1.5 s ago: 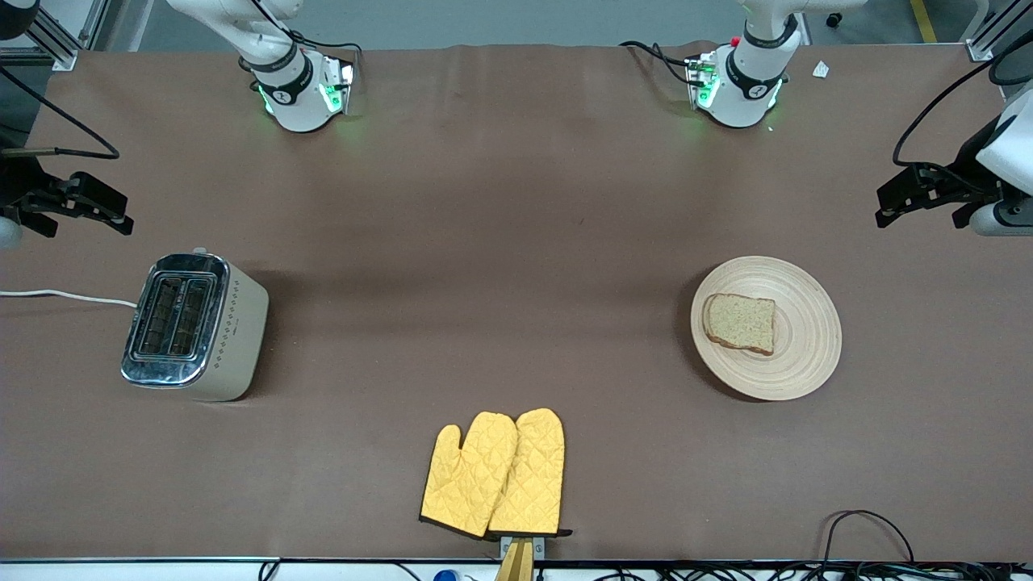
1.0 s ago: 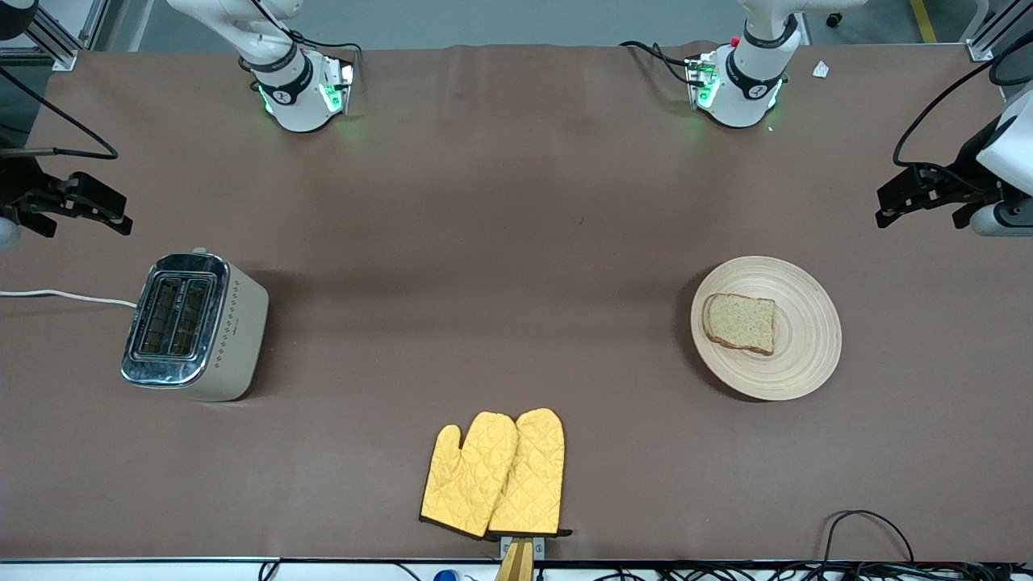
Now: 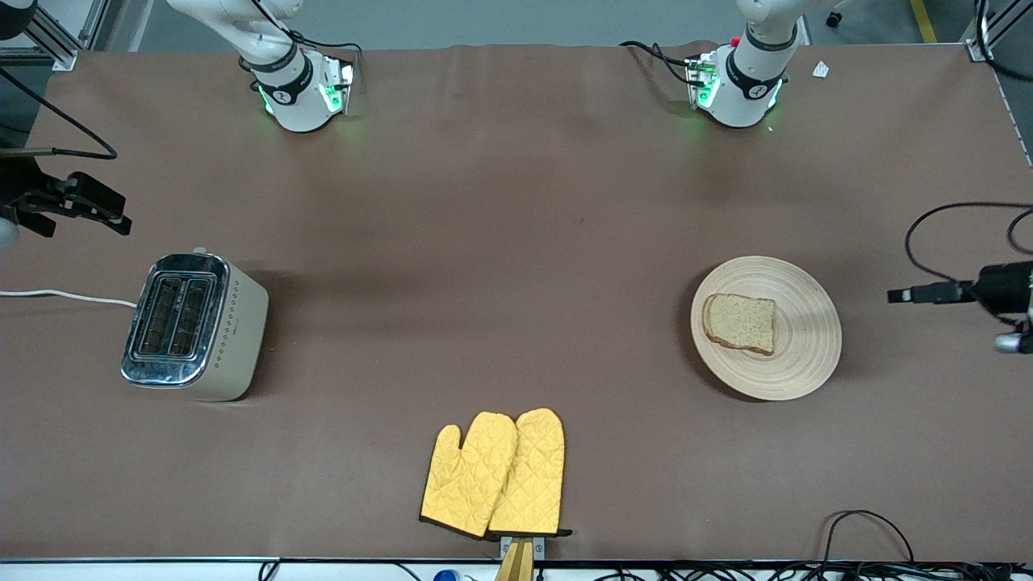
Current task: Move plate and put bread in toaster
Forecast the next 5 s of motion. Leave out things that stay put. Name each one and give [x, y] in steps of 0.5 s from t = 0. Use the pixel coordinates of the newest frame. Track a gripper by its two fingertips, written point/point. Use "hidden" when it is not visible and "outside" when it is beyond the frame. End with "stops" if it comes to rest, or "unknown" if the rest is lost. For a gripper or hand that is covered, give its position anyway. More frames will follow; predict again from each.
round wooden plate: [765, 328] [765, 328] [765, 328] [764, 327] [756, 324] [678, 329] [573, 331] [468, 332] [427, 332] stops
slice of bread: [741, 323] [741, 323] [741, 323] [740, 322] [730, 318] [654, 320] [551, 324] [448, 328] [408, 329] stops
robot's left gripper: [889, 298]/[914, 296] [838, 319]/[853, 321] [828, 321]/[839, 325] [822, 323]/[828, 326] [817, 324]/[818, 326] [746, 335]/[747, 337] [623, 353]/[624, 354] [515, 332]/[517, 333] [480, 322]/[482, 322] [505, 347]/[518, 350] [627, 359]/[654, 367]
robot's right gripper: [57, 231]/[127, 229] [57, 231]/[127, 229] [66, 229]/[136, 226] [73, 229]/[143, 225] [72, 229]/[142, 225] [72, 229]/[142, 225] [71, 228]/[140, 225] [91, 214]/[158, 210] [151, 226]/[209, 219] [205, 246]/[253, 243] [287, 274]/[332, 274]

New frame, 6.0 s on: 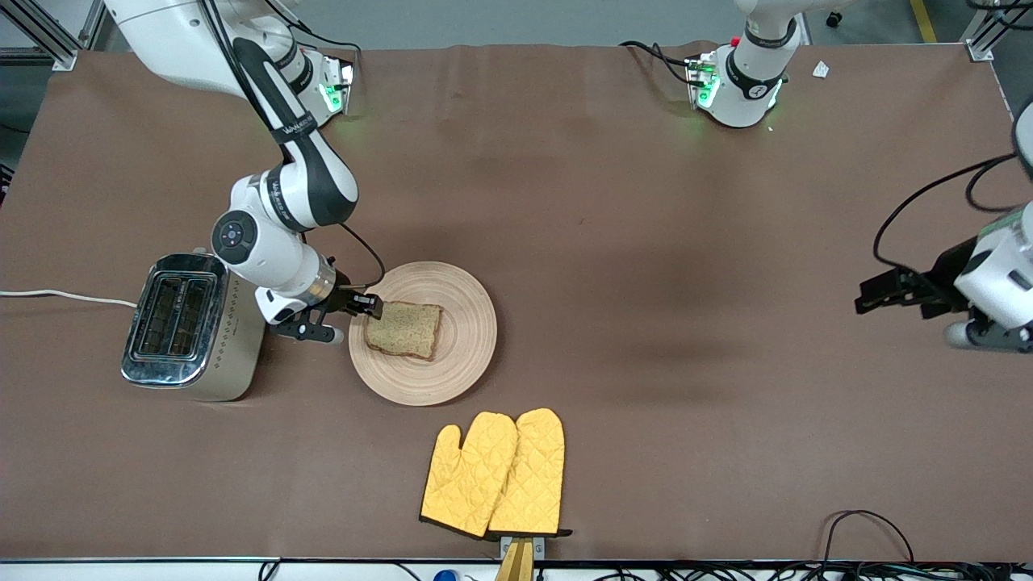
slice of bread: [403, 329] [403, 329] [403, 329] [404, 330] [405, 331] [406, 332] [400, 324] [350, 318] [262, 306] [194, 300] [163, 304]
robot's left gripper: [860, 307]/[920, 311] [888, 248]/[957, 247] [888, 248]/[956, 246] [876, 229]/[946, 230] [884, 220]/[955, 219] [888, 232]/[959, 231] [890, 229]/[960, 226] stops
robot's right gripper: [356, 312]/[378, 315] [360, 319]/[381, 322] [362, 322]/[382, 325] [364, 322]/[382, 325] [367, 326]/[380, 328] [373, 330]/[375, 330] [369, 319]/[371, 320] [318, 312]/[320, 312] [217, 298]/[221, 298] [143, 282]/[147, 283] [107, 284]/[112, 285]

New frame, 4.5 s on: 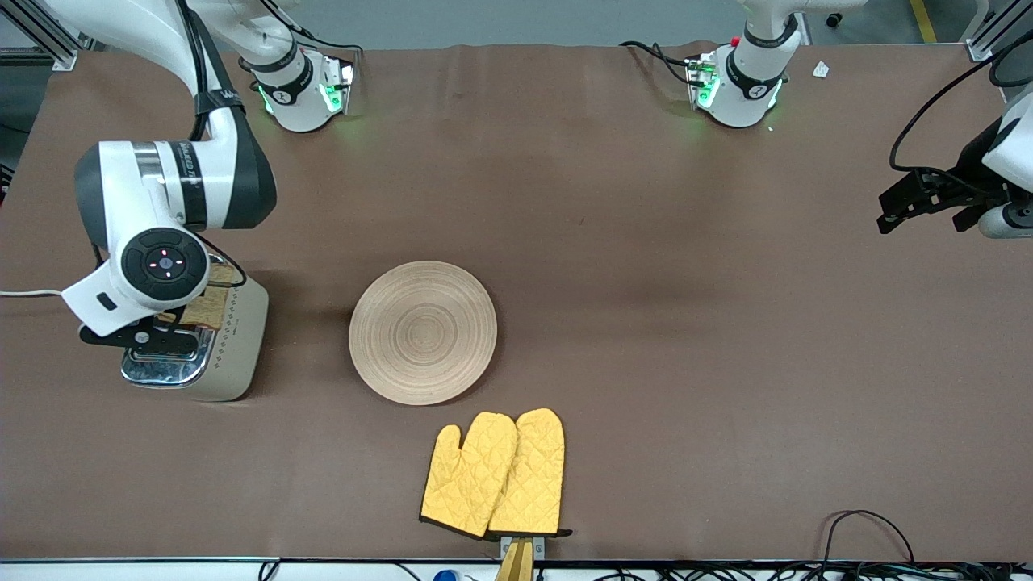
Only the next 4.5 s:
slice of bread: [197, 300] [163, 303] [167, 305] [170, 306] hidden hidden [179, 321] stops
robot's right gripper: [147, 282]/[151, 283] [109, 284]/[113, 285] [106, 295]/[110, 296] [129, 313]/[133, 313] [139, 323]/[143, 323] [124, 323]/[169, 332] [141, 297]/[203, 315] [164, 213]/[230, 233] [102, 213]/[169, 231] [42, 222]/[108, 225]

